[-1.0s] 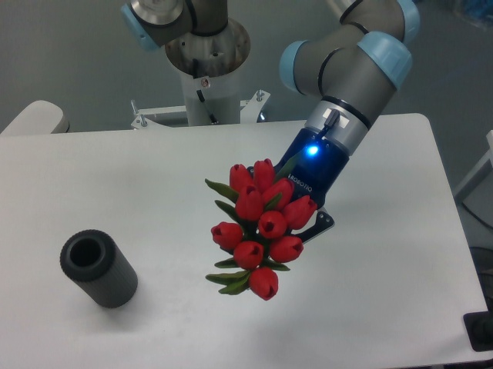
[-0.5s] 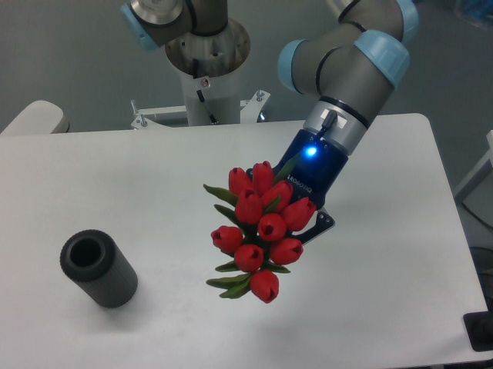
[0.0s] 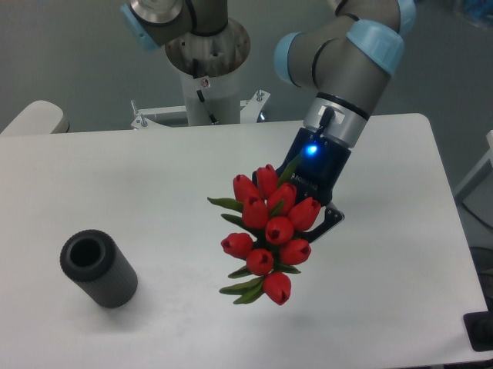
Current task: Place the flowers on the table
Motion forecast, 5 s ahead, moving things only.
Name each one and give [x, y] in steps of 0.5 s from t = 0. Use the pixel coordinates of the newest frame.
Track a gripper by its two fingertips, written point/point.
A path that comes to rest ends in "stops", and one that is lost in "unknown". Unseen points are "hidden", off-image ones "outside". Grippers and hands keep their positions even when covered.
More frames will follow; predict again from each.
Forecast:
bouquet of red tulips: [269, 232] [273, 233] [280, 226] [289, 214] [278, 206] [264, 203] [259, 204] stops
gripper: [278, 263]/[255, 249] [297, 253]/[277, 243] [307, 243]/[293, 232] [307, 224]/[300, 211] [295, 211]/[289, 198] [280, 205]/[274, 192] [272, 208]/[267, 194] [281, 217]/[269, 185] [299, 223]/[279, 193] [274, 250]/[245, 220] [286, 252]/[256, 215]

